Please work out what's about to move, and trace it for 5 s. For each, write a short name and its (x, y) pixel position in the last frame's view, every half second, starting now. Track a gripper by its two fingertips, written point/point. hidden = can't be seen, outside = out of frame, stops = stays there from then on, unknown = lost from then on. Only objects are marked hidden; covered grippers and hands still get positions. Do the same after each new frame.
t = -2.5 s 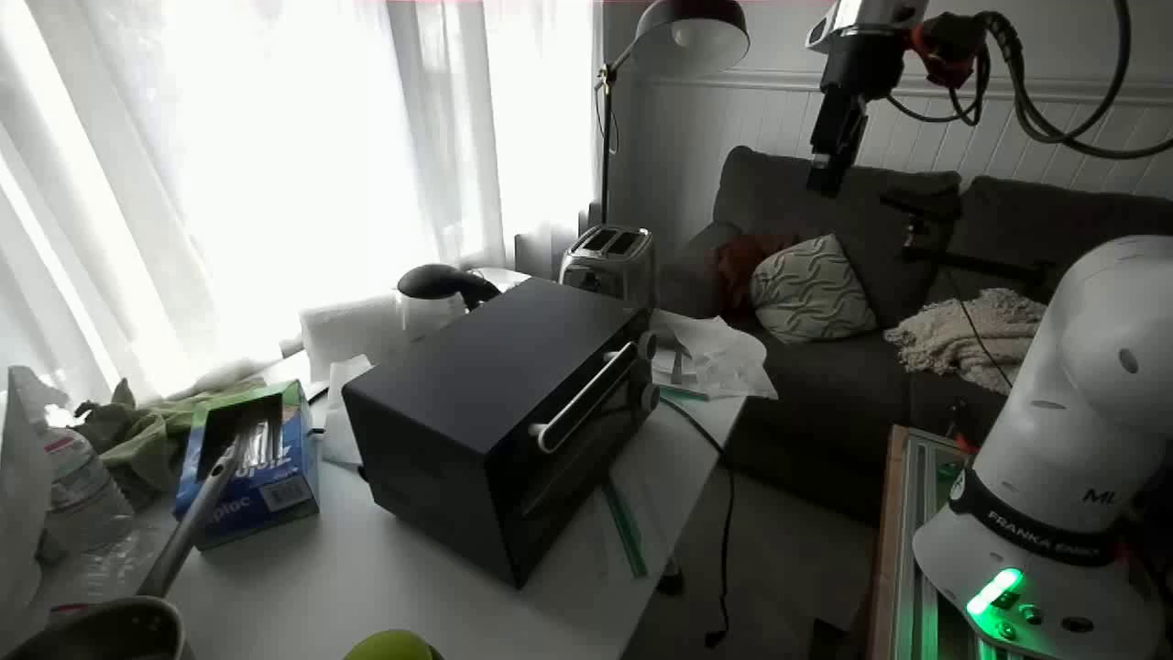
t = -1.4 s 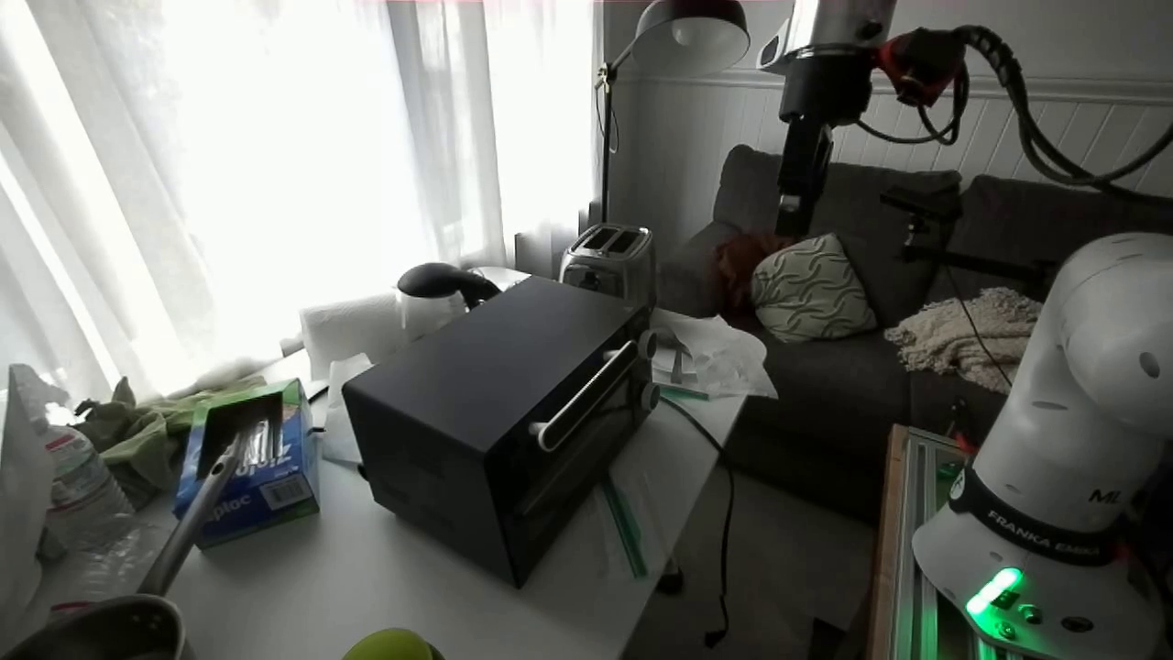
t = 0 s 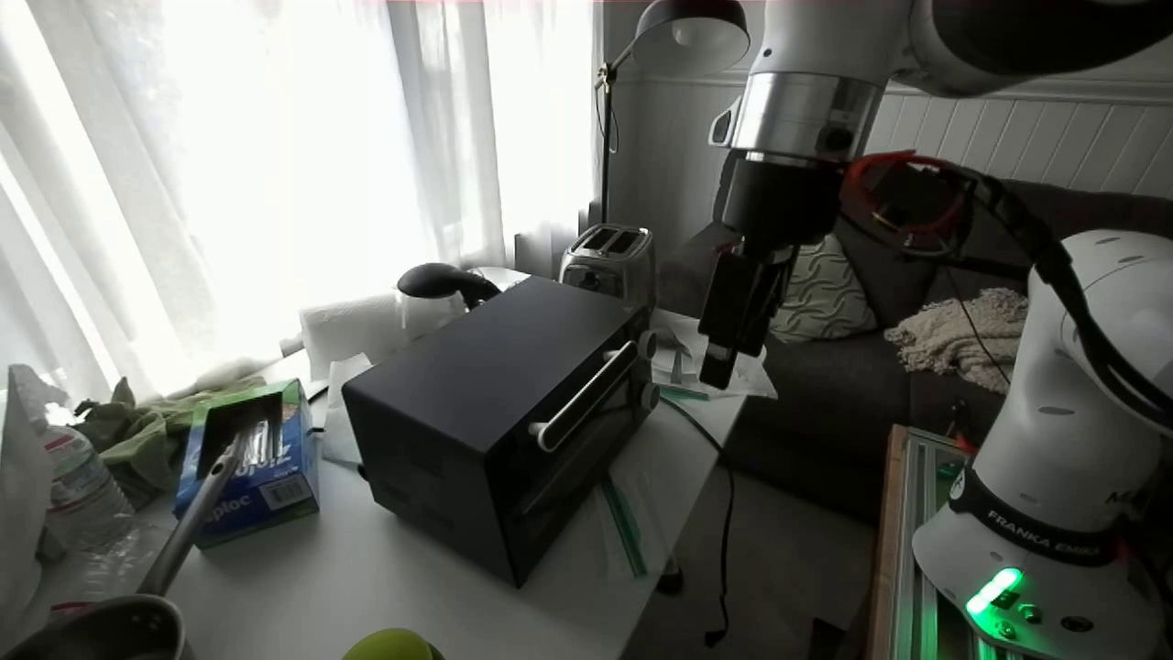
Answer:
gripper: (745, 352)/(712, 380) (684, 448)/(648, 509) (584, 528)/(541, 625) (533, 559)/outside (493, 638)/outside outside outside outside outside outside outside

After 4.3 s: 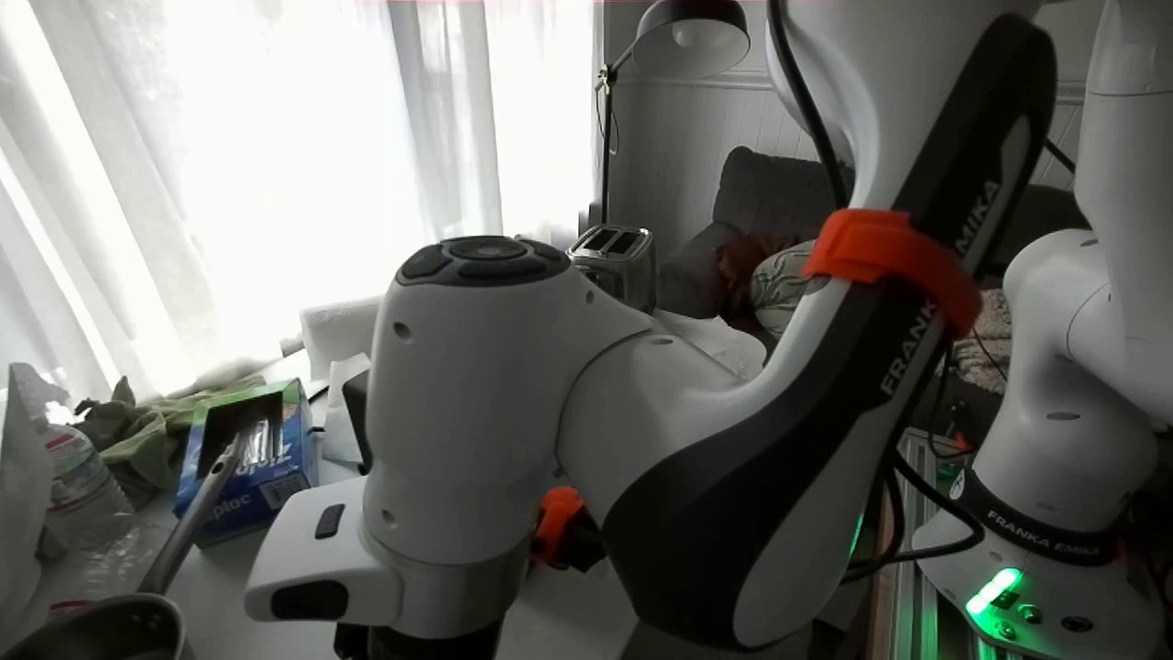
yellow plastic cup: hidden (392, 653) (390, 653) (386, 655) (382, 656) (357, 651) (313, 560) (287, 399) (333, 351) (347, 354) (365, 345)
green plastic bowl: hidden hidden hidden hidden hidden (326, 651) (301, 566) (284, 412) (346, 367) (362, 369) (379, 357)
pink plastic bowl: hidden hidden hidden hidden hidden hidden hidden (286, 425) (349, 379) (364, 380) (381, 368)
gripper: outside outside outside outside outside outside (343, 650)/(350, 658) (326, 444)/(331, 453) (368, 391)/(370, 399) (371, 399)/(372, 407) (380, 389)/(380, 397)

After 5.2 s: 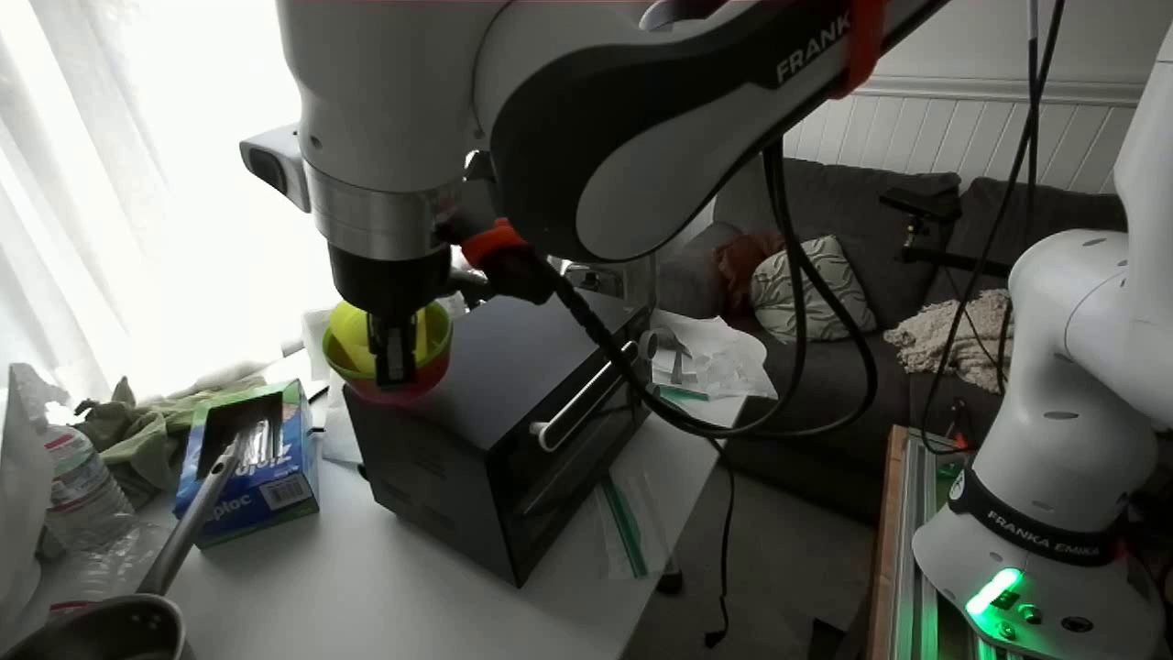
yellow plastic cup: (374, 339) (395, 341) (404, 339) (411, 334) (412, 313) (417, 285) (440, 224) (469, 224) (485, 242) (498, 262) (508, 275)
green plastic bowl: (387, 350) (409, 356) stops
pink plastic bowl: (388, 361) (411, 365) stops
gripper: (390, 376)/(391, 384) (409, 375)/(409, 382) (413, 351)/(412, 384) (415, 294)/(409, 347) (412, 312)/(410, 331) (408, 287)/(408, 289) (433, 222)/(433, 225) (469, 221)/(468, 223) (483, 251)/(483, 253) (496, 262)/(496, 264) (504, 259)/(505, 272)

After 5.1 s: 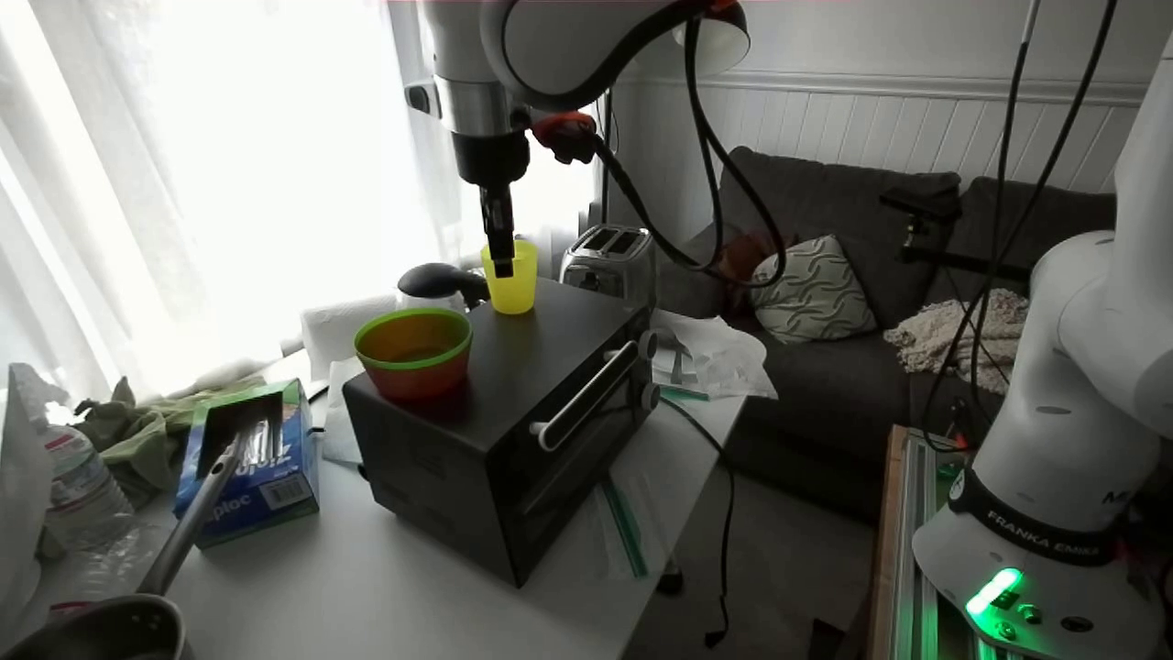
green plastic bowl: (414, 352) (414, 352) (414, 352) (414, 352) (416, 352) (420, 352) (415, 351) (402, 348) (396, 344) (398, 332) (407, 303)
gripper: (503, 256)/(505, 273) (482, 215)/(499, 253) (449, 238)/(498, 274) (443, 286)/(510, 310) (448, 328)/(499, 340) (467, 343)/(479, 346) (467, 341)/(469, 342) (445, 333)/(448, 334) (442, 333)/(444, 334) (449, 325)/(451, 326) (433, 297)/(435, 298)

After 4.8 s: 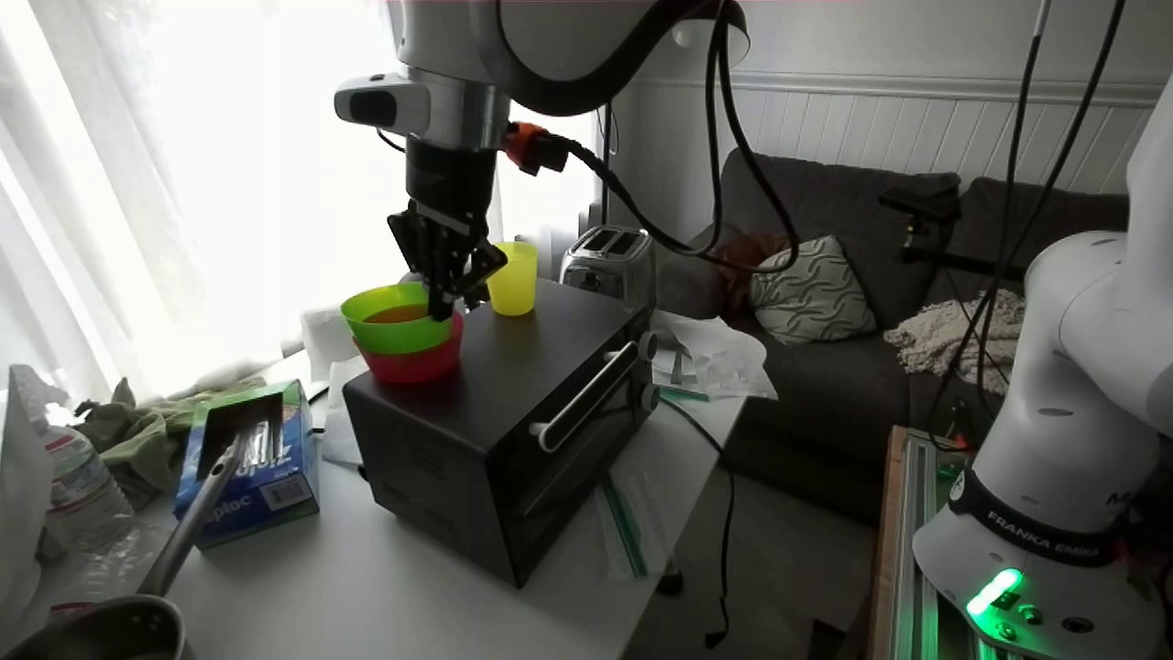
green plastic bowl: (398, 321) (421, 276) (460, 259) (508, 296) (526, 337) (528, 352) stops
gripper: (441, 314)/(443, 315) (440, 263)/(442, 265) (503, 243)/(505, 245) (555, 288)/(557, 290) (568, 333)/(570, 334) (565, 340)/(578, 347) (535, 258)/(584, 286) (528, 240)/(590, 277) (510, 255)/(576, 290) (498, 246)/(556, 278) (497, 254)/(551, 284)

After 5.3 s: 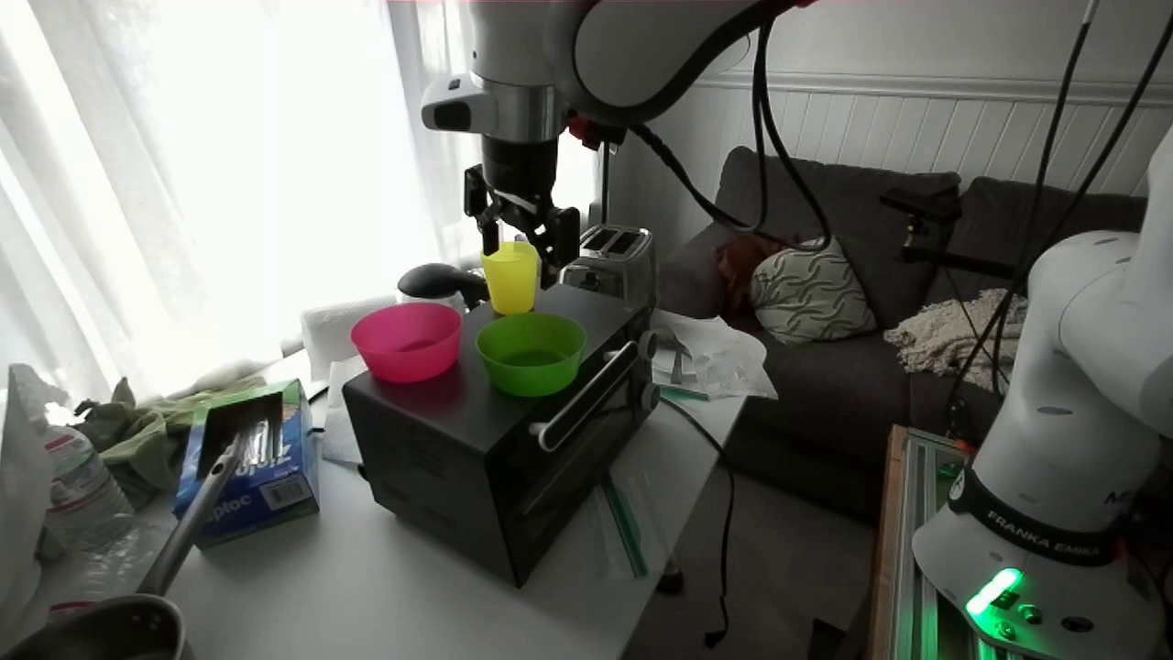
gripper: (494, 251)/(546, 282) (497, 248)/(544, 282) (505, 248)/(549, 284) (507, 248)/(546, 286) (511, 255)/(544, 289) (497, 238)/(527, 282) (536, 199)/(551, 245) (566, 210)/(557, 247) (531, 227)/(498, 250) (530, 221)/(485, 236) (551, 223)/(506, 243)

